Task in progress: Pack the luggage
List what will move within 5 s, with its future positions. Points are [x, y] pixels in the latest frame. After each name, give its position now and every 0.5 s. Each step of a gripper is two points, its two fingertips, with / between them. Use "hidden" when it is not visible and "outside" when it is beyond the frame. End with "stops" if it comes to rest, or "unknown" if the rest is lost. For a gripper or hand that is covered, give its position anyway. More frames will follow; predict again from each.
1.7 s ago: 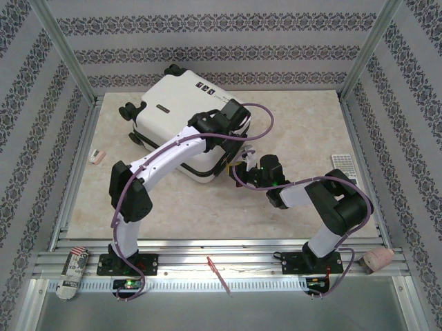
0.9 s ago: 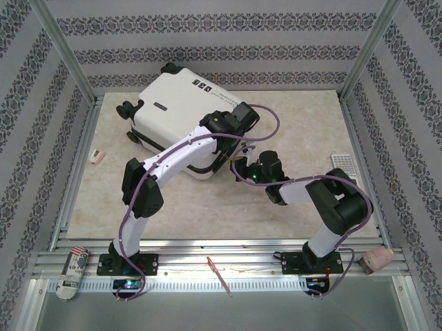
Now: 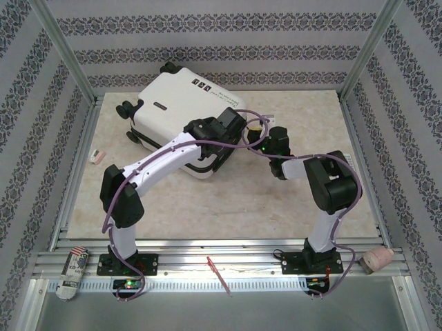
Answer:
white hard-shell suitcase: [186, 122] [185, 127] [178, 133] [175, 132] [173, 132] [173, 132] [174, 133] [175, 143] stops
robot's left gripper: [207, 130]/[220, 143] [203, 138]/[216, 149] [175, 153]/[192, 160] [170, 152]/[187, 156] [155, 155]/[180, 160] [120, 150]/[148, 145] [134, 146]/[157, 140] [128, 144]/[149, 137] [156, 120]/[180, 122] [202, 132]/[222, 143] [198, 136]/[217, 146]
robot's right gripper: [251, 130]/[251, 130] [255, 134]/[255, 134] [242, 158]/[242, 158] [255, 131]/[256, 131] [240, 114]/[247, 113] [228, 115]/[234, 115] [220, 133]/[224, 131] [215, 174]/[218, 168] [227, 189]/[232, 184] [219, 199]/[223, 193] [216, 197]/[219, 191]

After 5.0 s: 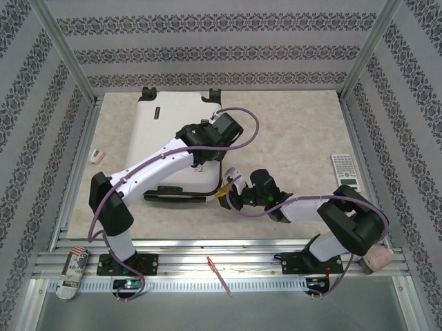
white hard-shell suitcase: [177, 145] [177, 145] [176, 144] [176, 144] [176, 143] [176, 142] [175, 141] [174, 140] [179, 137] [190, 131] [203, 125]
robot's left gripper: [198, 136]/[217, 146] [198, 136]/[217, 146] [198, 136]/[217, 146] [199, 137]/[217, 146] [200, 138]/[218, 147] [201, 137]/[217, 144] [182, 127]/[208, 137] [125, 130]/[149, 126] [129, 138]/[149, 134] [137, 131]/[156, 128] [166, 121]/[183, 121]
robot's right gripper: [216, 197]/[219, 191] [218, 193]/[218, 192] [216, 196]/[221, 189] [217, 192]/[220, 189] [220, 190]/[220, 190] [222, 178]/[222, 178] [221, 171]/[235, 162] [213, 143]/[231, 136] [201, 136]/[216, 130] [203, 128]/[219, 124] [232, 118]/[248, 120]

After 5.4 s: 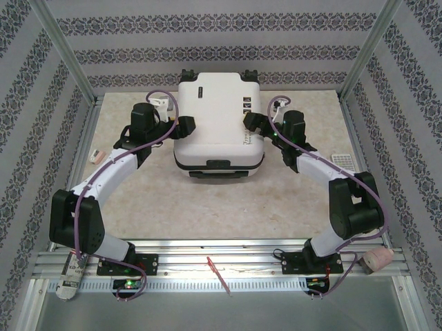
robot's left gripper: [181, 122]/[195, 122] [181, 121]/[197, 121] [179, 123]/[199, 125] [152, 115]/[177, 116] [103, 134]/[132, 126] [109, 164]/[135, 159] [117, 157]/[143, 154] [132, 154]/[156, 155] [129, 154]/[153, 154] stops
robot's right gripper: [245, 115]/[259, 119] [245, 116]/[260, 119] [250, 118]/[265, 120] [265, 121]/[286, 120] [291, 130]/[314, 133] [293, 130]/[316, 134] [294, 130]/[318, 134] [297, 127]/[321, 132] [287, 141]/[310, 142] [283, 155]/[305, 155] [285, 151]/[307, 151]

